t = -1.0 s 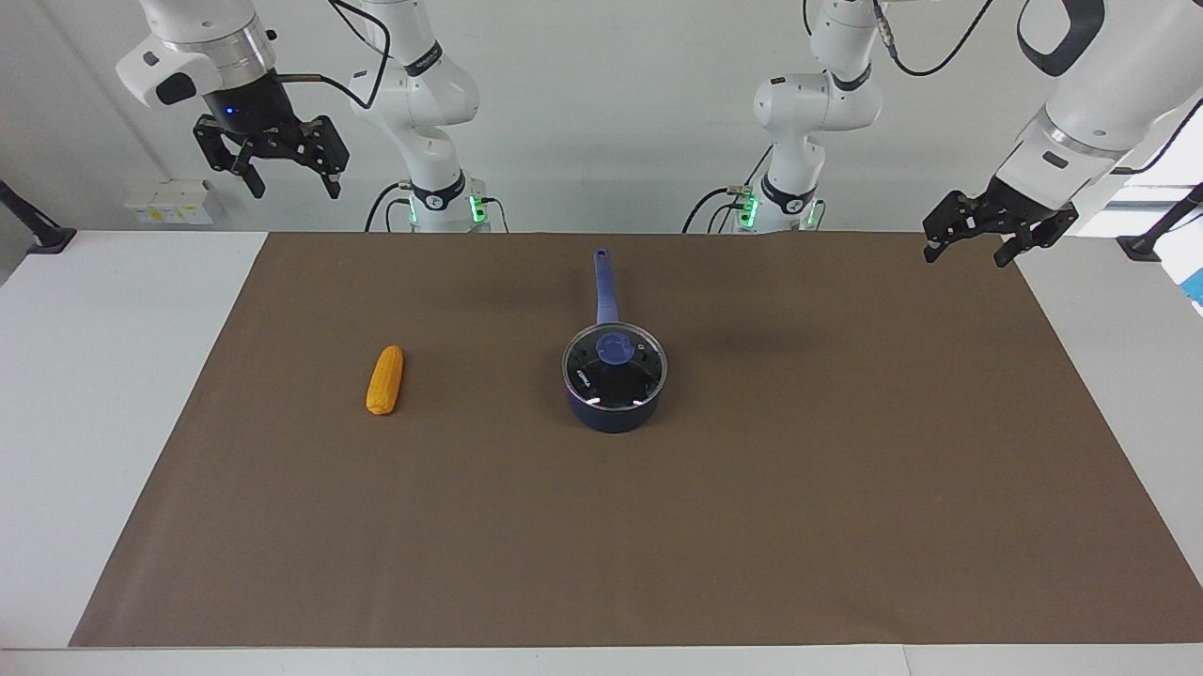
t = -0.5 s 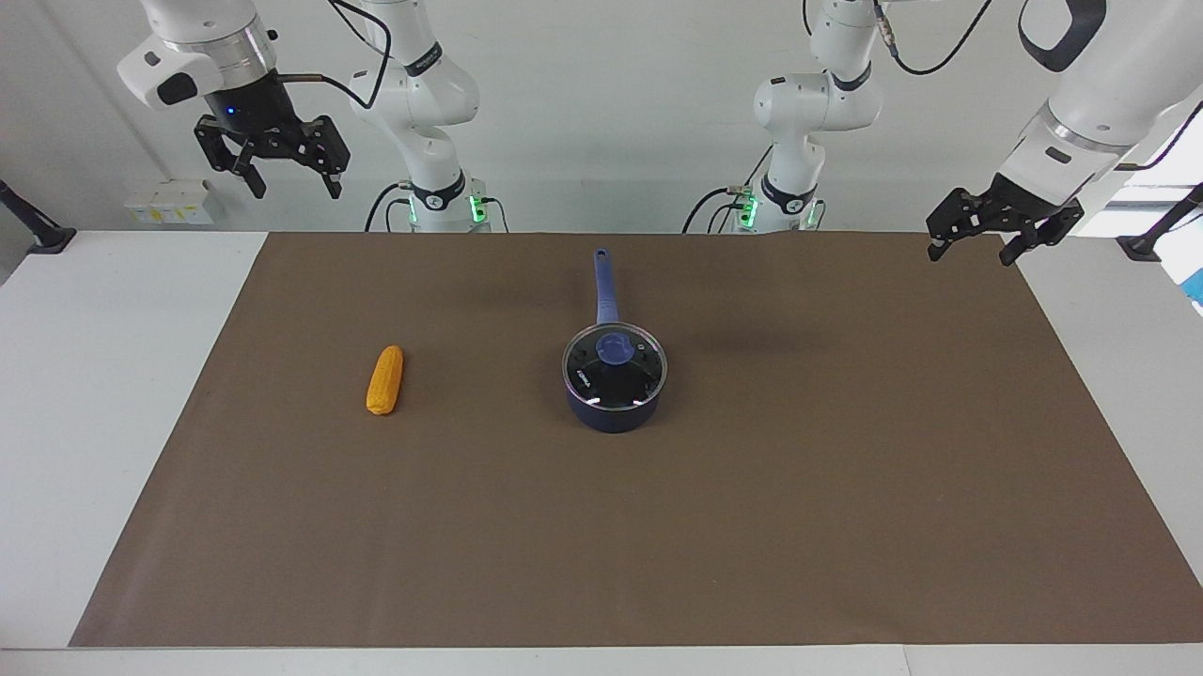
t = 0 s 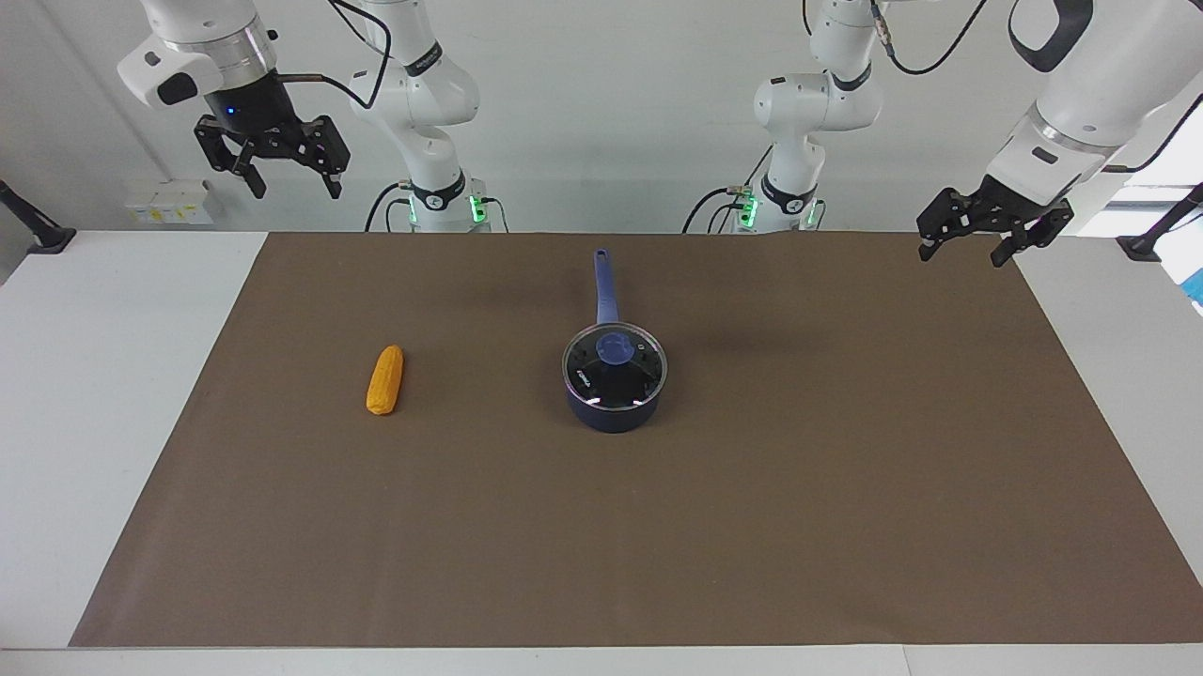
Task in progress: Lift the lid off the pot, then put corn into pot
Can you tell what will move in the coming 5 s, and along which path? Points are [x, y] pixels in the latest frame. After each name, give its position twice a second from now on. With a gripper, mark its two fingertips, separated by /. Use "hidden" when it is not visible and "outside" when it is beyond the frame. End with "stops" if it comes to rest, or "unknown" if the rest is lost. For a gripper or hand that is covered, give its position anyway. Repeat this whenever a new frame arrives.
yellow corn cob: [385, 379] [385, 379] [385, 379] [385, 379] [385, 379] [385, 379] [386, 379] [387, 379] [382, 378] [364, 355] [458, 348]
glass lid with blue knob: [615, 364] [615, 364] [615, 364] [615, 364] [615, 364] [615, 364] [615, 364] [615, 364] [635, 368] [701, 371] [792, 386]
robot's left gripper: [929, 256]/[996, 261] [855, 271]/[922, 283] [770, 283]/[834, 291] [690, 303]/[748, 303] [634, 339]/[686, 329] [601, 350]/[651, 336] [590, 358]/[638, 343] [598, 359]/[629, 349] [613, 358]/[645, 347] [689, 359]/[722, 347] [778, 377]/[810, 365]
robot's right gripper: [263, 193]/[333, 194] [264, 190]/[334, 191] [280, 220]/[348, 221] [311, 316]/[372, 316] [349, 404]/[404, 403] [363, 409]/[415, 407] [364, 405]/[415, 404] [376, 405]/[398, 404] [372, 404]/[394, 404] [349, 383]/[374, 382] [441, 373]/[467, 374]

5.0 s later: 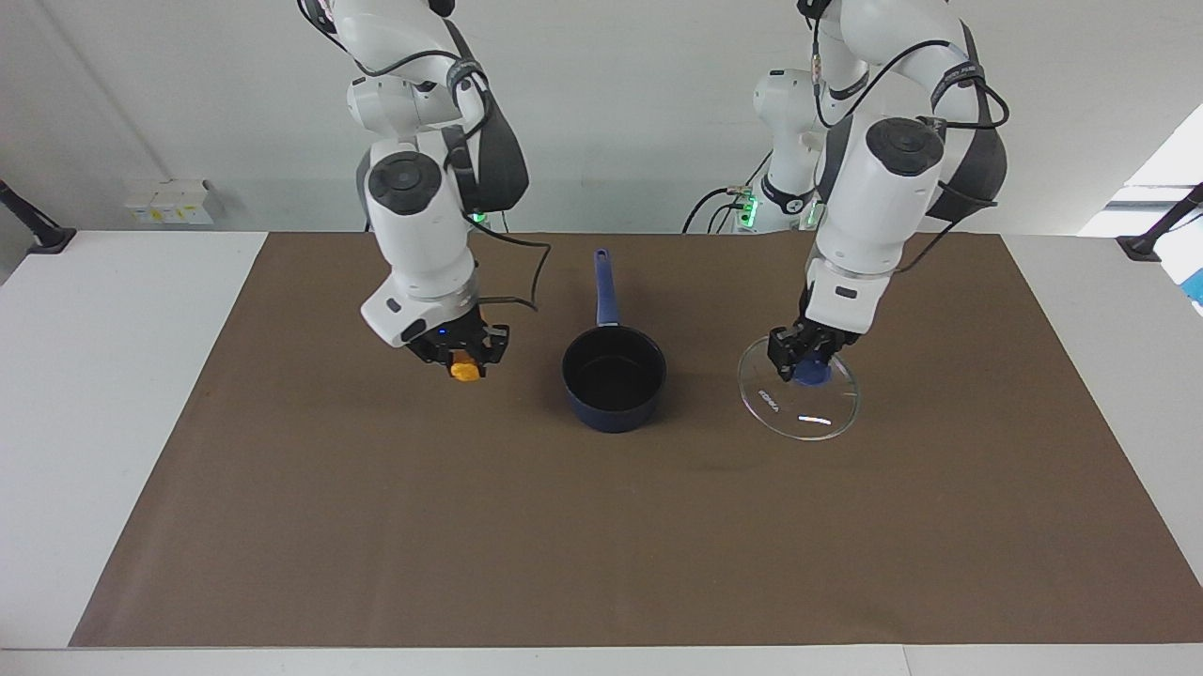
yellow corn cob: [466, 347] [526, 355] [600, 366] [611, 364] [612, 371] [615, 380] stops
glass lid with blue knob: [799, 387] [849, 372] [909, 355] [913, 358] [902, 364] [893, 370] stops
robot's left gripper: [786, 377]/[818, 365] [863, 355]/[896, 349] [913, 340]/[946, 337] [892, 356]/[922, 353] [884, 355]/[930, 353] [903, 348]/[956, 346] [879, 339]/[936, 338] [889, 311]/[951, 311] [911, 269]/[978, 273] [918, 269]/[985, 274] [922, 263]/[989, 268]
robot's right gripper: [453, 373]/[479, 374] [557, 385]/[581, 386] [594, 394]/[617, 395] [598, 391]/[622, 391] [603, 392]/[626, 392] [584, 389]/[635, 392] [554, 383]/[610, 388] [431, 333]/[491, 338] [310, 284]/[373, 285] [292, 229]/[359, 229] [276, 198]/[342, 201]

